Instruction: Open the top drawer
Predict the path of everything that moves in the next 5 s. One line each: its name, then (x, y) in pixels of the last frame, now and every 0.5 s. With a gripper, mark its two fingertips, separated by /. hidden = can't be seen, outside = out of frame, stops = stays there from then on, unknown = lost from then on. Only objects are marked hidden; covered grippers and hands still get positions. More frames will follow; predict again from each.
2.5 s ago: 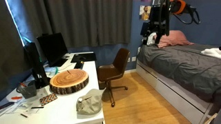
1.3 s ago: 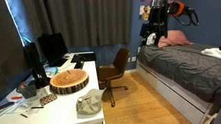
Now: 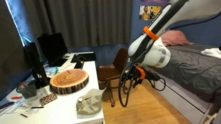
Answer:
gripper: (133, 87)/(121, 85) (133, 93)/(123, 89) (133, 92)/(123, 89) (131, 97)/(122, 94) (127, 105)/(118, 102) (119, 109)/(112, 106) (114, 108)/(107, 104) (111, 105)/(104, 102) (106, 102)/(99, 98) (105, 106)/(99, 101) (104, 106)/(99, 100)

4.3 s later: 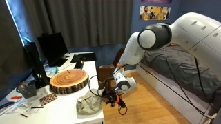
gripper: (106, 104)/(100, 99) (104, 106)/(99, 101) (104, 104)/(99, 98) (102, 106)/(97, 100) (102, 106)/(97, 100) (103, 105)/(98, 100) (103, 104)/(98, 100) (104, 104)/(98, 100) (106, 103)/(100, 100) (123, 109)/(116, 108) (126, 107)/(118, 107)

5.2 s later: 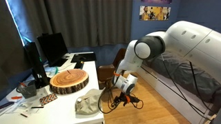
gripper: (124, 106)/(116, 105) (118, 99)/(110, 97) (112, 98)/(105, 95) (109, 101)/(102, 97) (107, 104)/(101, 99) (106, 105)/(100, 100) (105, 107)/(99, 101) (104, 107)/(98, 102) (105, 106)/(99, 101) (107, 105)/(100, 101) (109, 103)/(102, 101)

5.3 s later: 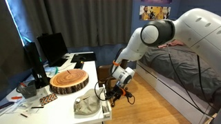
white top drawer: (95, 103) (105, 102) (106, 102) (106, 102) (106, 102) (106, 102) (106, 102) (106, 102) (108, 102) (113, 101) (116, 101)
gripper: (113, 102)/(106, 100) (123, 100)/(116, 101) (123, 92)/(116, 95) (116, 84)/(110, 86) (111, 84)/(106, 88) (111, 87)/(108, 91) (113, 91)/(112, 97) (114, 92)/(115, 98) (116, 91)/(118, 98) (123, 90)/(126, 96) (122, 86)/(123, 92)

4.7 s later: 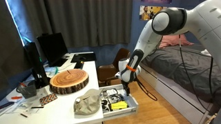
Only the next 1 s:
gripper: (125, 89)/(128, 95) (120, 80)/(120, 85) (121, 69)/(116, 74)

